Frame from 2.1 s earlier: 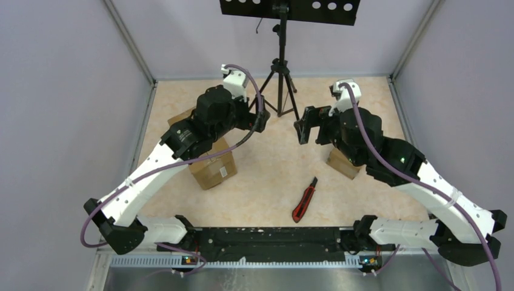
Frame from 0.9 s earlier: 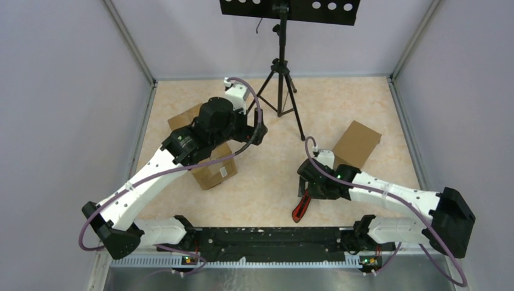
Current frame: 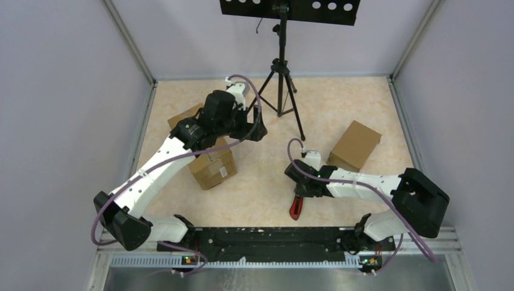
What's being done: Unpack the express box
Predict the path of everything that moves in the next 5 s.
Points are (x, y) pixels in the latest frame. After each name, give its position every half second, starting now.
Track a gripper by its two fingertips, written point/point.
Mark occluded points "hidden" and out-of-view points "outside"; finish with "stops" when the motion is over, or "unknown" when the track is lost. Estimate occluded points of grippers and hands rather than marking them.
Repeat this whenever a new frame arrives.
red utility knife: (299, 199) (289, 174) (283, 162) (282, 160) (281, 155) (270, 124) (271, 115) (272, 113) (284, 127) (287, 163) (289, 182)
robot's left gripper: (244, 127)/(266, 131) (262, 142)/(278, 141) (272, 145)/(283, 143) (275, 147)/(283, 145) (281, 145)/(281, 145) (263, 113)/(264, 113) (262, 104)/(262, 104) (259, 108)/(260, 103) (241, 100)/(253, 102) (279, 133)/(281, 146) (284, 163)/(279, 174)
robot's right gripper: (300, 191)/(302, 191) (286, 163)/(289, 162) (280, 155)/(284, 154) (278, 153)/(282, 151) (278, 153)/(283, 151) (277, 135)/(294, 135) (273, 127)/(278, 130) (277, 123)/(278, 123) (292, 134)/(294, 133) (298, 176)/(300, 174) (302, 186)/(303, 185)

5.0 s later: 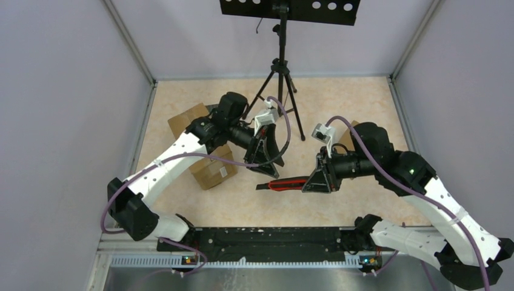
red utility knife: (289, 184) (291, 177) (293, 169) (295, 153) (296, 140) (296, 136) (296, 135) (296, 133) (297, 136) (299, 142) (300, 147)
large taped cardboard box: (203, 147) (203, 147) (203, 147) (203, 147) (203, 147) (203, 147) (203, 147) (203, 147) (203, 147) (203, 147) (216, 153)
robot's left gripper: (285, 165)/(279, 176) (287, 180)/(284, 186) (287, 181)/(287, 182) (291, 153)/(290, 155) (293, 145)/(293, 146) (293, 146)/(291, 148) (290, 147)/(289, 148) (291, 144)/(291, 145) (285, 128)/(286, 134) (192, 92)/(212, 81) (147, 126)/(162, 109)
robot's right gripper: (303, 187)/(304, 185) (303, 185)/(304, 183) (298, 180)/(308, 166) (291, 151)/(303, 142) (291, 125)/(292, 125) (290, 122)/(292, 122) (284, 123)/(289, 119) (282, 122)/(285, 119) (287, 121)/(289, 120) (291, 128)/(294, 127) (291, 132)/(294, 131)

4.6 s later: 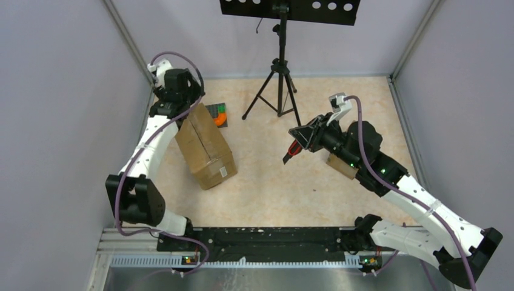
red utility knife: (300, 144) (300, 148) (300, 153) (299, 161) (297, 175) (296, 186) (298, 194) (297, 199) (293, 193) (296, 186) (305, 178)
large taped cardboard box: (203, 147) (220, 155) (237, 163) (248, 168) (249, 168) (251, 167) (254, 164) (256, 161) (256, 161) (256, 163) (257, 169)
robot's left gripper: (177, 101)/(196, 88) (150, 128)/(163, 111) (174, 145)/(180, 136) (200, 161)/(207, 153) (205, 144)/(212, 139) (212, 145)/(218, 140) (214, 145)/(220, 140) (217, 127)/(225, 121) (234, 128)/(241, 124) (226, 142)/(232, 139) (218, 164)/(226, 159)
robot's right gripper: (291, 129)/(294, 128) (292, 132)/(294, 131) (293, 138)/(295, 137) (290, 152)/(292, 151) (286, 173)/(289, 172) (289, 172)/(292, 172) (292, 180)/(295, 179) (285, 188)/(288, 187) (282, 181)/(285, 181) (293, 169)/(296, 169) (297, 171)/(300, 170)

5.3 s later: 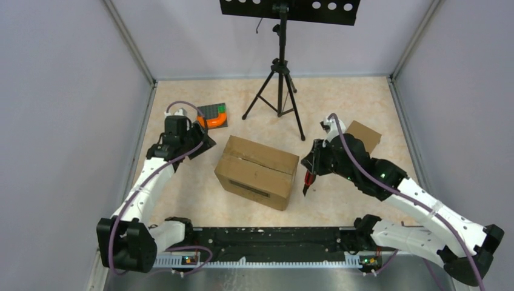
red utility knife: (311, 173) (287, 148) (266, 127) (255, 122) (246, 119) (241, 124) (237, 129) stops
robot's left gripper: (204, 149)/(215, 142) (203, 148)/(219, 141) (218, 154)/(229, 150) (228, 143)/(237, 140) (217, 145)/(229, 143) (220, 155)/(231, 152) stops
robot's right gripper: (303, 160)/(306, 160) (285, 126)/(288, 125) (255, 116)/(258, 114) (248, 109)/(251, 107) (234, 108)/(237, 106) (227, 110)/(229, 107) (223, 121)/(224, 118) stops

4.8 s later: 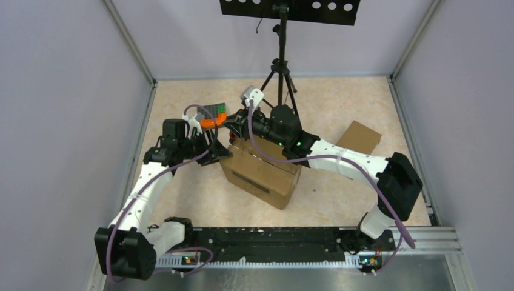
red utility knife: (234, 132) (235, 133) (237, 133) (237, 137) (238, 140) (241, 142) (244, 144) (248, 146) (252, 147) (255, 147) (251, 144)
large taped cardboard box: (260, 170) (261, 170) (263, 174) (263, 178) (263, 180) (264, 181) (264, 180) (265, 179) (264, 176) (262, 172) (259, 171)
robot's left gripper: (223, 158)/(232, 153) (221, 159)/(229, 153) (220, 160)/(227, 153) (214, 137)/(225, 130) (230, 135)/(240, 130) (235, 145)/(242, 142) (239, 144)/(242, 143) (240, 144)/(243, 144) (240, 144)/(243, 143) (239, 132)/(242, 131) (235, 121)/(243, 118)
robot's right gripper: (223, 122)/(226, 120) (226, 123)/(228, 120) (227, 125)/(229, 122) (226, 129)/(227, 126) (227, 134)/(229, 131) (227, 133)/(229, 130) (228, 133)/(230, 130) (234, 136)/(236, 133) (242, 143)/(243, 140) (243, 139)/(245, 137) (240, 134)/(242, 132)

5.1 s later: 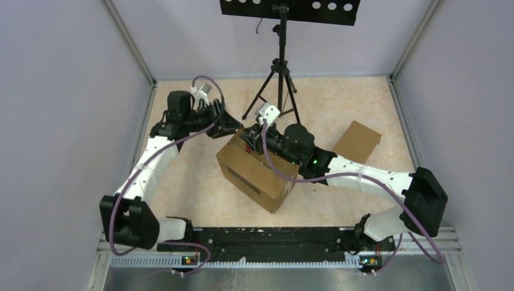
red utility knife: (251, 143) (251, 144) (253, 146) (258, 149) (261, 151) (257, 147) (253, 144) (257, 145) (262, 145) (265, 147) (267, 149)
large taped cardboard box: (258, 170) (258, 170) (257, 170) (256, 170) (256, 168) (251, 163) (247, 160) (247, 161) (249, 161) stops
robot's left gripper: (236, 130)/(243, 125) (241, 138)/(246, 130) (237, 135)/(242, 127) (236, 135)/(241, 127) (235, 135)/(240, 127) (229, 118)/(236, 110) (240, 129)/(246, 121) (236, 130)/(241, 121) stops
robot's right gripper: (240, 133)/(242, 131) (240, 134)/(242, 131) (243, 138)/(245, 136) (247, 140)/(250, 138) (252, 145)/(254, 142) (245, 138)/(247, 135) (243, 134)/(245, 132) (248, 137)/(251, 134) (254, 137)/(256, 135) (255, 139)/(257, 137) (259, 139)/(262, 136)

